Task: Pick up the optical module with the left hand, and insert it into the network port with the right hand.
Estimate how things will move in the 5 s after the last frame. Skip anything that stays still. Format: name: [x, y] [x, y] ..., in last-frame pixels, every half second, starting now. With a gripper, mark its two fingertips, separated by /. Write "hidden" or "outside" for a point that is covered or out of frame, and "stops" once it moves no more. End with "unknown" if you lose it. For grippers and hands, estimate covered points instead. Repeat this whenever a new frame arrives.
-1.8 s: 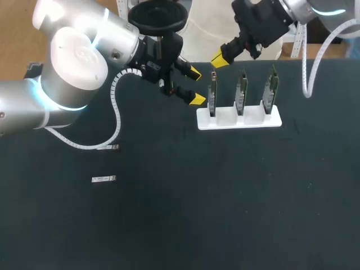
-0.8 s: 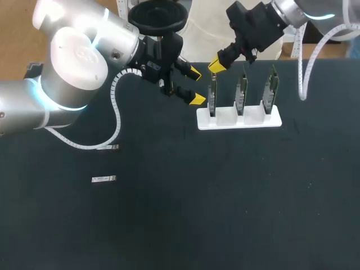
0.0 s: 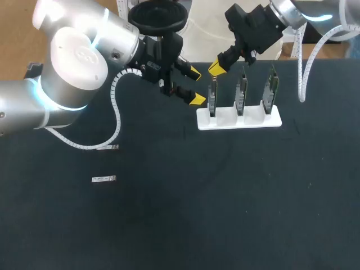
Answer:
robot's left gripper: [199, 78]/[202, 100] [199, 78]/[202, 100] [199, 78]/[202, 100] [199, 78]/[202, 100] [199, 78]/[202, 100] [199, 78]/[202, 100] [199, 78]/[202, 100] [199, 78]/[202, 100] [199, 78]/[202, 100] [199, 77]/[202, 99] [174, 83]/[176, 108]
robot's right gripper: [212, 72]/[212, 72] [212, 74]/[212, 74] [212, 74]/[212, 74] [212, 71]/[212, 71] [215, 61]/[215, 61] [242, 57]/[242, 56] [256, 63]/[256, 63] [261, 66]/[261, 65] [263, 71]/[259, 61] [265, 76]/[258, 58] [265, 76]/[258, 58]

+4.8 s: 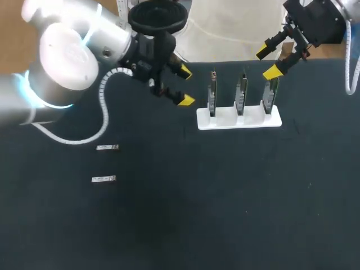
robot's left gripper: [188, 77]/[191, 101] [145, 96]/[145, 123] [105, 120]/[105, 149] [101, 132]/[99, 161] [101, 133]/[98, 161] [101, 137]/[100, 164] [102, 139]/[101, 165] [104, 140]/[102, 166] [103, 141]/[102, 167] [102, 142]/[101, 168] [103, 148]/[102, 160]

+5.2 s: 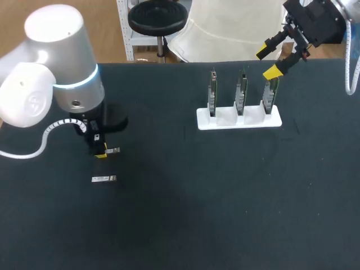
silver optical module with white label: [109, 151] [116, 143] [122, 97] [157, 60] [192, 24] [225, 25] [244, 36] [249, 48] [250, 51] stops
robot's left gripper: [103, 151]/[103, 156] [110, 145]/[110, 148] [116, 102]/[118, 106] [149, 48]/[151, 52] [188, 28]/[190, 32] [224, 28]/[225, 31] [243, 40]/[245, 43] [246, 53]/[248, 56] [248, 54]/[249, 58] [249, 56]/[250, 60] [248, 58]/[249, 61]

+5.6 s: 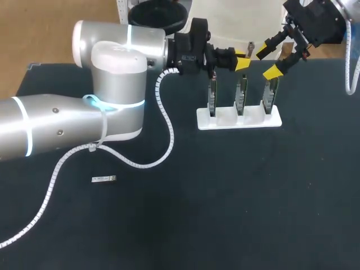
robot's left gripper: [247, 58]/[248, 61] [247, 59]/[248, 62] [248, 59]/[249, 62] [248, 59]/[249, 62] [248, 59]/[249, 62] [248, 59]/[249, 62] [248, 59]/[249, 62] [248, 59]/[249, 62] [248, 59]/[249, 62] [247, 58]/[249, 63] [244, 50]/[251, 71]
robot's right gripper: [265, 76]/[258, 58] [265, 76]/[258, 58] [265, 76]/[258, 58] [264, 67]/[256, 49] [265, 58]/[255, 40] [257, 58]/[247, 39] [253, 57]/[244, 37] [253, 57]/[244, 39] [249, 51]/[247, 47] stops

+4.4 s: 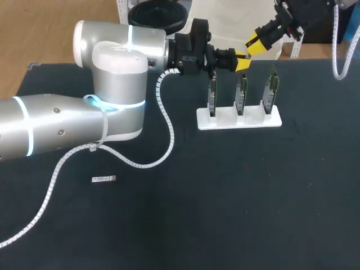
silver optical module with white label: [249, 55] [248, 55] [249, 55] [249, 55] [249, 55] [249, 55] [250, 55] [247, 58] [245, 61] [244, 63] [243, 64]
robot's left gripper: [248, 59]/[249, 62] [245, 52]/[251, 70] [240, 52]/[246, 76] [235, 57]/[241, 80] [235, 62]/[242, 84] [233, 65]/[240, 87] stops
robot's right gripper: [248, 51]/[247, 48] [248, 50]/[247, 46] [249, 50]/[248, 47] [249, 50]/[248, 47] [249, 50]/[248, 47] [249, 51]/[248, 47] [250, 50]/[249, 47] [248, 54]/[247, 51] [245, 60]/[244, 56] stops

